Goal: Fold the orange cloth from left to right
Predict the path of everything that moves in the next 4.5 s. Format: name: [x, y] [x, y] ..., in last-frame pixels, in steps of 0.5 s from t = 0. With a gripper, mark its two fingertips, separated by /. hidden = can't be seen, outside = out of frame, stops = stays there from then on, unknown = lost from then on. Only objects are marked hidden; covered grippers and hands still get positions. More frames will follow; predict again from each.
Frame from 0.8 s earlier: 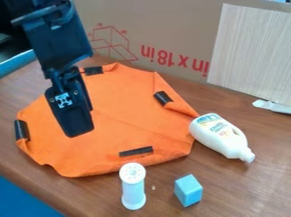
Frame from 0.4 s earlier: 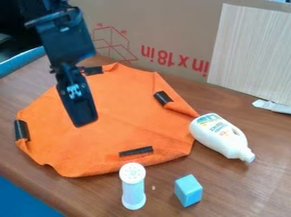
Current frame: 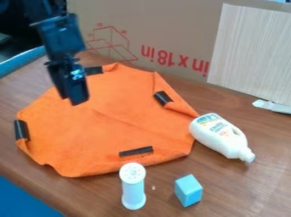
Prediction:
orange cloth: [106, 122] [106, 122] [106, 122] [106, 123] [105, 123] [104, 123] [103, 124] [112, 122] [126, 118] [138, 115]
black robot gripper: [80, 102]/[67, 96] [66, 117]/[47, 113] [52, 131]/[28, 130] [33, 134]/[10, 135] [20, 132]/[2, 134] [21, 135]/[8, 136] [21, 137]/[14, 137] [53, 125]/[48, 125] [105, 102]/[101, 102] [147, 84]/[143, 84]

